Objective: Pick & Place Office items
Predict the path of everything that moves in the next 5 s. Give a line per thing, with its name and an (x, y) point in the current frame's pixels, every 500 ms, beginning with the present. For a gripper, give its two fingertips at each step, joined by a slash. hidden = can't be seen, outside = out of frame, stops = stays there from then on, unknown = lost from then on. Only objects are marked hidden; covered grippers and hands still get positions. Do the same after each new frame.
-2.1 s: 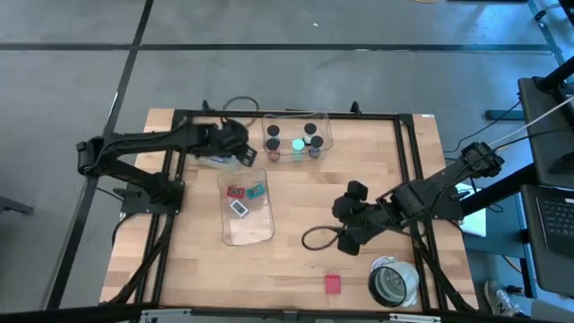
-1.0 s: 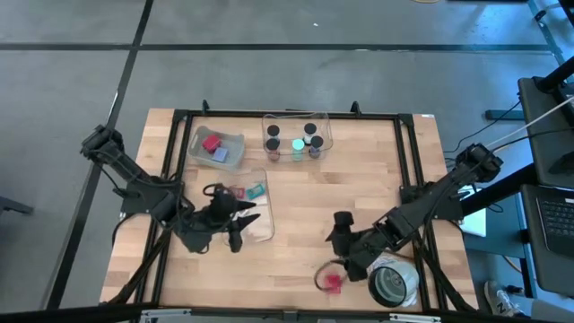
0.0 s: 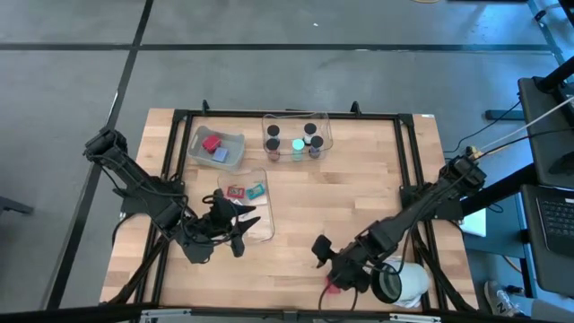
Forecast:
red plug charger: (333, 284) (333, 284) (333, 284) (333, 284) (333, 284) (333, 284) (333, 284) (333, 284) (333, 284) hidden (313, 238)
robot's right gripper: (331, 280)/(316, 266) (337, 281)/(320, 272) (326, 279)/(322, 260) (312, 286)/(320, 269) (317, 276)/(337, 271) (320, 279)/(341, 273) (321, 276)/(342, 273) (322, 279)/(344, 277) (321, 287)/(342, 282) (324, 283)/(335, 279) (315, 267)/(325, 261)

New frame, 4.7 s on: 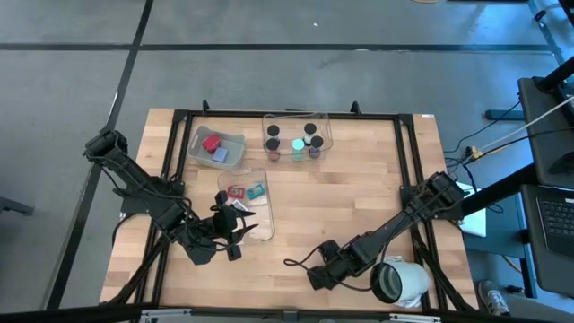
red plug charger: hidden (313, 238) (296, 201) (292, 195) (288, 193) (286, 190) (287, 191) (283, 188) (261, 163) hidden hidden
robot's left gripper: (255, 214)/(258, 224) (259, 205)/(262, 214) (274, 204)/(278, 217) (276, 190)/(283, 206) (285, 187)/(290, 201) (287, 184)/(291, 194) (286, 184)/(290, 191) (287, 184)/(290, 191) (275, 157)/(280, 162) (222, 139)/(229, 141) (223, 144)/(230, 145)
robot's right gripper: (321, 279)/(332, 275) (310, 248)/(320, 240) (293, 209)/(302, 196) (289, 201)/(297, 187) (283, 199)/(291, 184) (282, 198)/(290, 183) (282, 197)/(291, 182) (284, 223)/(291, 195) (317, 222)/(324, 199) (321, 221)/(329, 197) (320, 217)/(329, 194)

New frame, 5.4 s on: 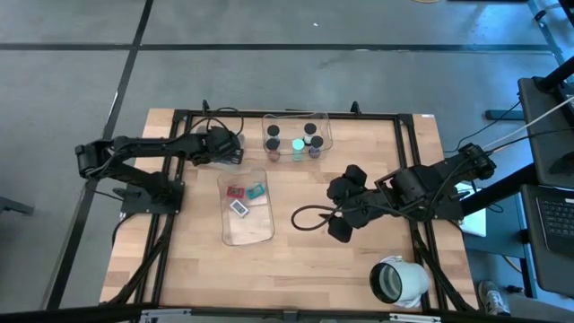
robot's left gripper: (221, 147)/(228, 149) (227, 148)/(237, 151) (219, 133)/(228, 137) (203, 133)/(209, 137) (224, 158)/(227, 162) (232, 173)/(233, 180) (231, 179)/(232, 186) stops
robot's right gripper: (320, 214)/(328, 191) (320, 214)/(328, 191) (331, 205)/(339, 181) (341, 191)/(350, 168) (350, 191)/(359, 171) (343, 209)/(343, 186) (340, 205)/(341, 184) (341, 200)/(342, 180) (342, 190)/(346, 172) (349, 169)/(360, 158) (345, 181)/(351, 169)

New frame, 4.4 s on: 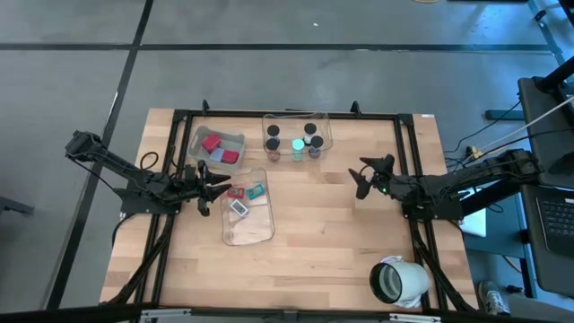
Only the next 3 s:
robot's left gripper: (232, 178)/(232, 186) (232, 178)/(232, 186) (225, 171)/(225, 177) (212, 145)/(213, 150) (192, 120)/(195, 122) (171, 108)/(175, 108) (166, 107)/(171, 107)
robot's right gripper: (349, 169)/(360, 158) (346, 177)/(353, 166) (350, 178)/(353, 167) (370, 155)/(372, 145) (380, 138)/(385, 131) (392, 123)/(399, 119) (392, 122)/(400, 118)

